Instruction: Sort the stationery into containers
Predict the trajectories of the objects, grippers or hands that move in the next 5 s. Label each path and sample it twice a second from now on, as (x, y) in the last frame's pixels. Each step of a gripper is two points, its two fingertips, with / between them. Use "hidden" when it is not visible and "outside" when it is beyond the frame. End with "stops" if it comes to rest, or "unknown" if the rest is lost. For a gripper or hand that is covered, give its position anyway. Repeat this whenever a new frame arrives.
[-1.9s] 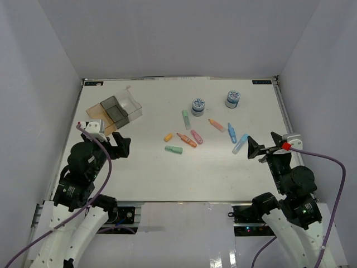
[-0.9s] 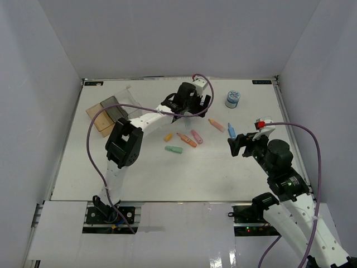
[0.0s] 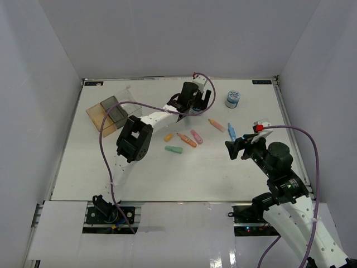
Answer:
blue-lidded round jar: (198, 107) hidden hidden hidden hidden hidden hidden hidden (126, 99) stops
robot's left gripper: (192, 96)/(206, 102) (193, 103)/(204, 107) (183, 100)/(195, 104) (104, 96)/(117, 91) (109, 100)/(121, 95) (114, 90)/(126, 86) (116, 92)/(128, 89) (117, 95)/(129, 91) (115, 94)/(130, 91) (114, 79)/(131, 74) (120, 121)/(136, 118)
robot's right gripper: (225, 142)/(243, 135) (226, 142)/(243, 136) (225, 143)/(242, 136) (224, 143)/(240, 135) (223, 144)/(239, 136) (221, 144)/(237, 136) (221, 145)/(237, 136) (221, 145)/(237, 136) (221, 145)/(236, 137) (219, 113)/(237, 112) (227, 106)/(243, 108)

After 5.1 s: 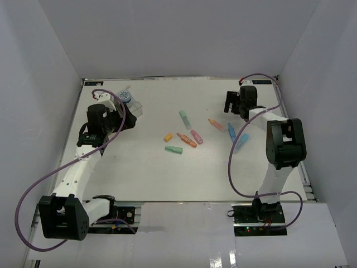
blue-lidded round jar: hidden (231, 100) (231, 100) (205, 102) (176, 140) (162, 157) (162, 157) (162, 157) (162, 156) (162, 149) (135, 105)
robot's left gripper: (119, 121)/(135, 118) (117, 118)/(133, 115) (117, 118)/(133, 115) (116, 118)/(133, 115) (116, 118)/(133, 115) (123, 121)/(139, 119) (143, 139)/(160, 140) (152, 151)/(170, 155) (153, 154)/(169, 156) (155, 148)/(168, 150) (127, 102)/(141, 99)
robot's right gripper: (226, 107)/(242, 108) (226, 96)/(241, 95) (227, 96)/(238, 94) (197, 99)/(207, 92) (156, 149)/(161, 137) (157, 164)/(162, 148) (182, 146)/(196, 133) (211, 147)/(230, 140) (213, 148)/(231, 142) (214, 148)/(232, 142) (212, 149)/(230, 143)

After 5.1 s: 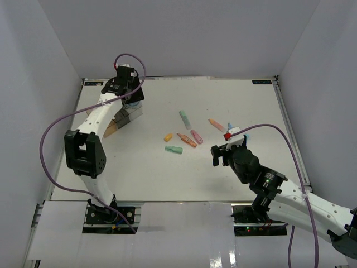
blue highlighter: (240, 143) (240, 143) (240, 143) (240, 143) hidden hidden hidden (199, 133) (191, 134) (172, 128) (118, 113)
robot's left gripper: (126, 101)/(140, 98) (123, 99)/(136, 96) (126, 106)/(138, 103) (125, 105)/(140, 101) (126, 112)/(142, 108) (125, 124)/(141, 121) (147, 123)/(162, 123) (181, 129)/(195, 129) (190, 125)/(194, 124) (171, 116)/(175, 116) (104, 101)/(107, 98)
robot's right gripper: (211, 149)/(229, 143) (212, 150)/(230, 143) (212, 151)/(230, 144) (212, 151)/(229, 145) (230, 148)/(249, 150) (236, 146)/(247, 150) (236, 145)/(240, 147) (198, 141)/(201, 139) (192, 140)/(195, 138) (187, 143)/(202, 135) (195, 144)/(211, 136)

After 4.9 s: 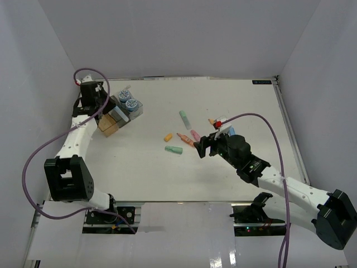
blue highlighter: (120, 113) (113, 110) (117, 111) (118, 111) (118, 111) hidden (118, 112) (118, 112) (117, 112) (116, 113) (114, 114)
green highlighter: (185, 120) (185, 120) (185, 120) hidden hidden (183, 121) (174, 127) (171, 127) (155, 121) (124, 112) (120, 111)
robot's left gripper: (113, 104)/(116, 102) (105, 102)/(108, 100) (106, 108)/(116, 100) (102, 109)/(115, 100) (122, 126)/(137, 121) (133, 128)/(147, 123) (155, 124)/(168, 119) (168, 120)/(171, 119) (146, 110)/(149, 108) (108, 99)/(111, 97) (107, 109)/(117, 100)
robot's right gripper: (194, 143)/(209, 134) (197, 145)/(213, 137) (201, 143)/(217, 137) (192, 126)/(207, 120) (184, 125)/(192, 121) (185, 125)/(188, 123) (173, 133)/(176, 130) (171, 133)/(175, 130) (174, 138)/(188, 128) (193, 144)/(208, 135) (199, 140)/(216, 132)

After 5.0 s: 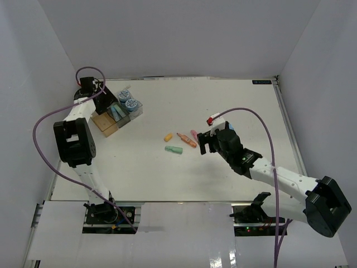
orange highlighter: hidden (217, 125) (217, 125) (217, 125) (205, 129) (181, 133) (175, 126) (176, 126) (175, 125) (143, 117) (132, 121)
robot's left gripper: (107, 109)/(117, 100) (111, 111)/(124, 103) (121, 130)/(135, 124) (120, 129)/(134, 124) (127, 129)/(140, 124) (162, 130)/(175, 127) (169, 130)/(180, 127) (176, 129)/(182, 127) (177, 127)/(180, 126) (143, 117)/(146, 117) (133, 127)/(135, 127)
robot's right gripper: (199, 140)/(216, 133) (212, 123)/(227, 119) (215, 129)/(225, 125) (216, 130)/(221, 128) (212, 136)/(215, 134) (178, 137)/(182, 135) (175, 135)/(180, 133) (176, 135)/(180, 134) (172, 137)/(185, 133) (175, 142)/(190, 130) (168, 139)/(172, 125)

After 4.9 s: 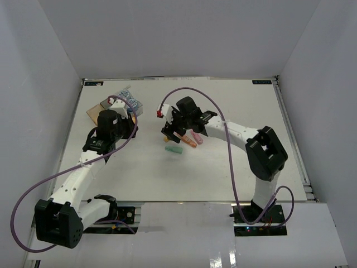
orange highlighter: (133, 121) (125, 120) (125, 120) (137, 118) (153, 116) (163, 113) (160, 114) stops
small orange cap: (168, 137) hidden hidden hidden hidden (177, 96) (170, 94) (162, 95) (158, 98) (158, 100) (158, 101)
robot's left gripper: (134, 127)/(137, 127) (125, 124)/(128, 124) (125, 124)/(128, 124) (131, 125)/(134, 125) (153, 117)/(155, 119) (167, 111)/(169, 114) (164, 113)/(166, 115) stops
robot's right gripper: (168, 138)/(173, 124) (167, 141)/(168, 132) (166, 140)/(166, 136) (165, 137)/(166, 134) (177, 87)/(181, 83) (174, 97)/(178, 95) (167, 95)/(172, 92) (159, 96)/(163, 94) (155, 97)/(160, 95) (154, 101)/(158, 98) (155, 101)/(160, 98)

